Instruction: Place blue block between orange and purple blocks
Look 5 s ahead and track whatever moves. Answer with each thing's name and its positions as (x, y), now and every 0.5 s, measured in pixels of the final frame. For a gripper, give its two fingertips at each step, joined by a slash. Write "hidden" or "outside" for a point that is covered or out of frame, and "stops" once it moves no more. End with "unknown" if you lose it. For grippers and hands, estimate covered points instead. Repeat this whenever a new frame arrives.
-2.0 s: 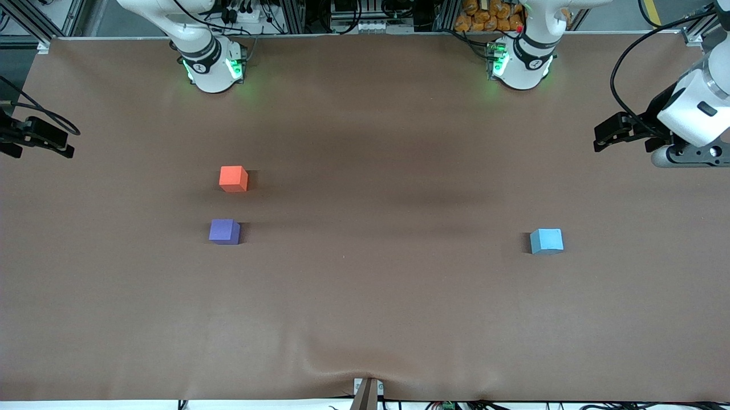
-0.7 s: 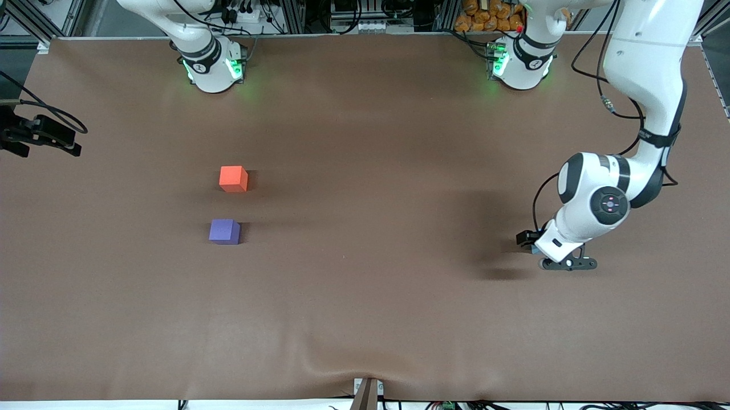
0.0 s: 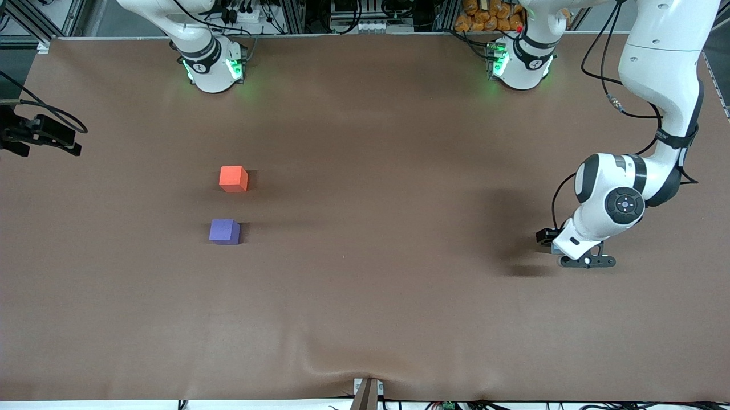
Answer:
light blue block: hidden (545, 247) hidden hidden hidden (356, 216) stops
robot's left gripper: (544, 242)/(575, 241) (539, 246)/(559, 246) (418, 220)/(438, 220) (345, 210)/(364, 209) (349, 226)/(382, 222) (429, 240)/(466, 234) (541, 226)/(577, 228) (544, 210)/(578, 212) (565, 178)/(608, 179) (585, 145)/(634, 147) (593, 144)/(641, 147)
robot's right gripper: (30, 152)/(78, 151) (30, 152)/(78, 151) (30, 152)/(78, 151) (31, 152)/(79, 151) (34, 153)/(81, 152) (47, 155)/(94, 152) (102, 167)/(145, 158) (158, 187)/(198, 175) (225, 185)/(263, 176) (282, 192)/(319, 186) (325, 205)/(358, 198)

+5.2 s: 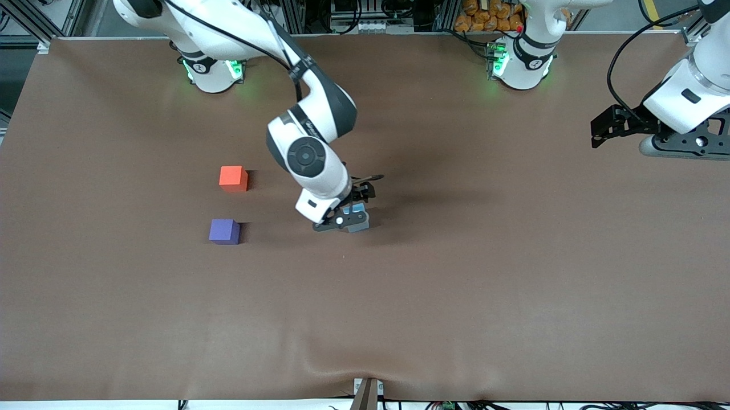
light blue block: (356, 216) (356, 216) hidden hidden hidden hidden (222, 196) (223, 197) stops
robot's left gripper: (595, 144)/(643, 148) (600, 142)/(648, 144) (600, 142)/(648, 144) (597, 142)/(645, 145) (601, 141)/(650, 144) (601, 149)/(649, 151) (611, 155)/(658, 157) (609, 154)/(657, 157) (596, 143)/(645, 146) stops
robot's right gripper: (334, 207)/(365, 200) (342, 214)/(372, 206) (344, 222)/(373, 214) (348, 224)/(366, 218) (340, 222)/(358, 217) (278, 200)/(299, 198) (209, 198)/(231, 199) (197, 205)/(216, 206) (200, 202)/(218, 201) (211, 203)/(228, 202) (214, 204)/(231, 203)

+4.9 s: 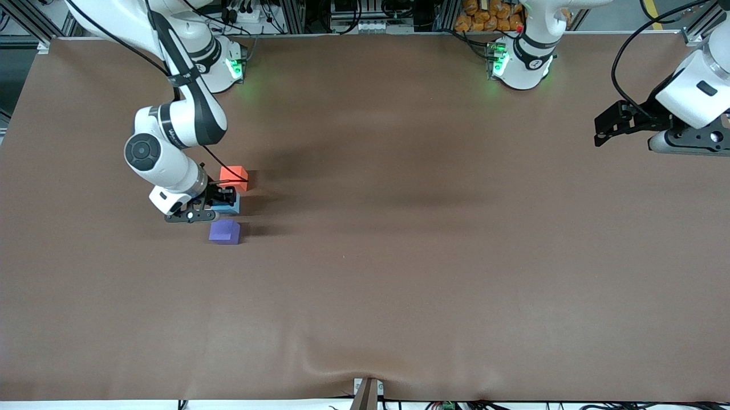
robot's left gripper: (598, 143)/(646, 146) (592, 144)/(639, 147) (593, 141)/(641, 147) (594, 141)/(641, 147) (585, 126)/(633, 132) (600, 123)/(648, 126) stops
robot's right gripper: (213, 204)/(230, 203) (215, 206)/(232, 205) (217, 207)/(233, 206) (217, 207)/(234, 206) (209, 207)/(238, 204) (199, 207)/(231, 203) (130, 208)/(167, 206) (39, 192)/(80, 190) (8, 167)/(55, 164) (9, 132)/(61, 131) outside/(51, 124)

